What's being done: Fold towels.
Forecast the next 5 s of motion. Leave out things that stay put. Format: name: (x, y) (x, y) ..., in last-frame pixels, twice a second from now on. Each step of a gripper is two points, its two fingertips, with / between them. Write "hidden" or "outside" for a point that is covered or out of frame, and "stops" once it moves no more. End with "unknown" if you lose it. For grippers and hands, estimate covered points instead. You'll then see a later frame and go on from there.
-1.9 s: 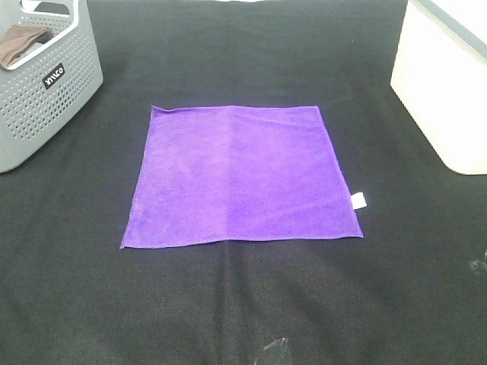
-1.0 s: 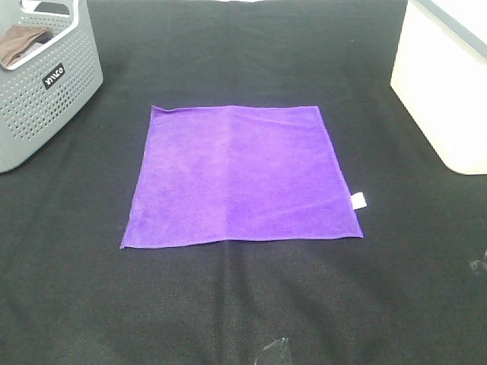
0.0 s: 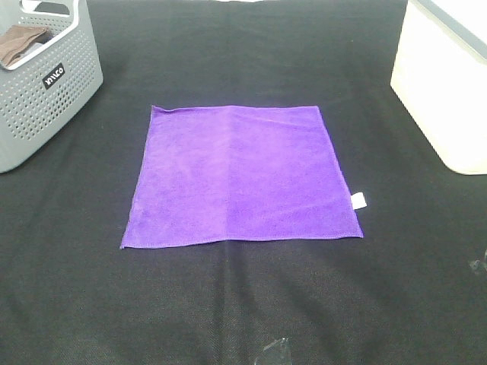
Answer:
left gripper: outside outside outside outside outside outside (69, 175)/(4, 190) (93, 185)/(34, 203) (116, 193)/(62, 215) (122, 200)/(70, 223) (144, 209)/(96, 231)
right gripper: outside outside outside outside outside (455, 140)/(485, 167) (422, 151)/(466, 182) (395, 166)/(439, 198) (375, 180)/(416, 211) (362, 187)/(402, 216) (339, 194)/(380, 217)

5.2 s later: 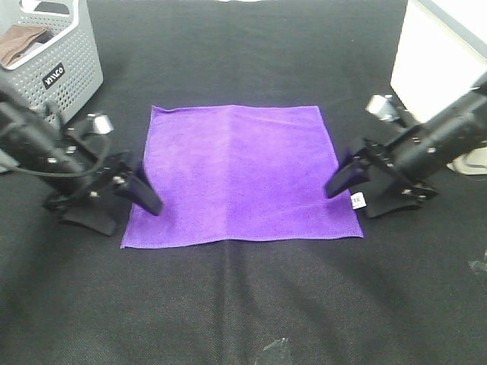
purple towel: (240, 176) (242, 176) (242, 176) (243, 179) (240, 168) (236, 154) (238, 152) (238, 156) (238, 157) (239, 157) (244, 157)
left gripper: (159, 213)/(113, 233) (201, 222)/(158, 234) (184, 235)/(174, 239) (161, 237)/(155, 240) (159, 194)/(153, 196) (162, 141)/(157, 142) (174, 132)/(160, 136) (174, 136)/(139, 145) (167, 144)/(129, 156) (167, 152)/(129, 163) (190, 157)/(161, 164)
right gripper: (327, 196)/(368, 216) (301, 207)/(341, 215) (316, 226)/(326, 229) (329, 226)/(334, 227) (324, 184)/(329, 186) (315, 133)/(320, 134) (307, 126)/(321, 128) (303, 134)/(336, 140) (307, 129)/(343, 136) (311, 122)/(346, 129) (312, 123)/(346, 130)

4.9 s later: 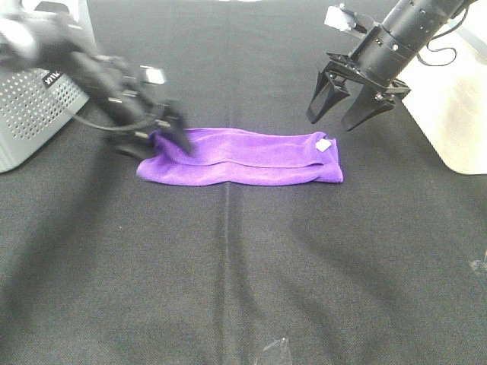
purple towel: (241, 157) (248, 157) (223, 150) (238, 152) (262, 161) (278, 162) stops
left gripper: (192, 153)/(152, 160) (185, 167)/(180, 169) (157, 132)/(151, 134) (202, 128)/(197, 130) (271, 150)/(261, 152) (327, 137)/(289, 137) outside outside outside outside outside
right gripper: (311, 122)/(346, 129) (313, 125)/(347, 133) (313, 124)/(348, 132) (325, 90)/(362, 99) (333, 64)/(372, 73) (338, 46)/(380, 55) outside outside outside outside outside

